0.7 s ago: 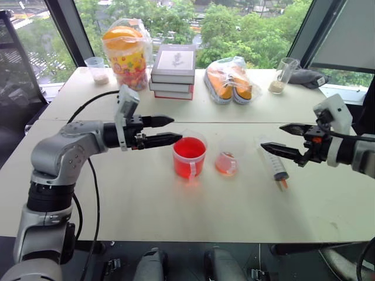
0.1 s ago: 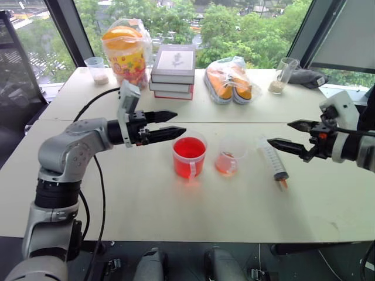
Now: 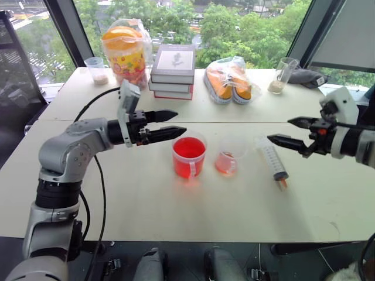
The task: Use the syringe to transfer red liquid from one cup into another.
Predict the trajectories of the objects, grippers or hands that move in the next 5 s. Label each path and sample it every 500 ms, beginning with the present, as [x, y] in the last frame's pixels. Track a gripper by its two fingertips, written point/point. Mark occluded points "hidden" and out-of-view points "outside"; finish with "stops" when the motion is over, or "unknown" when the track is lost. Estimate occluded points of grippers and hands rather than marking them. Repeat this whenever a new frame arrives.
clear plastic syringe: [274, 160] [274, 160] [274, 160] [274, 158] [265, 93] [228, 78] [202, 113] [197, 127] [196, 131] [196, 130] [197, 125]
left gripper: [187, 129]/[179, 114] [190, 132]/[181, 117] [192, 135]/[182, 119] [191, 136]/[180, 120] [187, 127]/[178, 111] [184, 116]/[174, 100] [185, 117]/[177, 100] [195, 122]/[188, 104] [204, 119]/[198, 107] [205, 107]/[202, 104] [205, 99]/[202, 96]
right gripper: [267, 137]/[287, 121] [263, 147]/[283, 134] [260, 157]/[279, 147] [259, 156]/[275, 149] [251, 94]/[268, 88] [215, 81]/[232, 76] [190, 115]/[206, 108] [187, 129]/[201, 121] [186, 133]/[200, 125] [185, 133]/[200, 124] [186, 129]/[201, 120]

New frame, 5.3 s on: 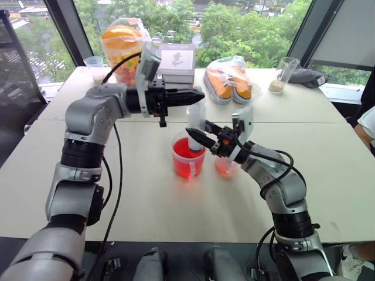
clear plastic syringe: [197, 124] [196, 122] [195, 118] [201, 81] [227, 100] [243, 112] [242, 115] [240, 118] [244, 111] [253, 93] [262, 76]
left gripper: [205, 96]/[202, 93] [205, 93]/[202, 90] [197, 105]/[191, 85] [180, 112]/[173, 96] [208, 102]/[201, 84] [235, 95]/[230, 77] [243, 94]/[239, 83] [251, 94]/[248, 88] [245, 95]/[241, 89] [221, 98]/[215, 88] [197, 102]/[189, 87]
right gripper: [185, 128]/[200, 120] [185, 128]/[200, 120] [183, 124]/[197, 115] [187, 94]/[205, 84] [214, 107]/[231, 99] [231, 116]/[248, 108] [229, 117]/[246, 110] [228, 119]/[245, 112] [231, 111]/[249, 104] [241, 93]/[258, 89] [250, 76]/[268, 73]

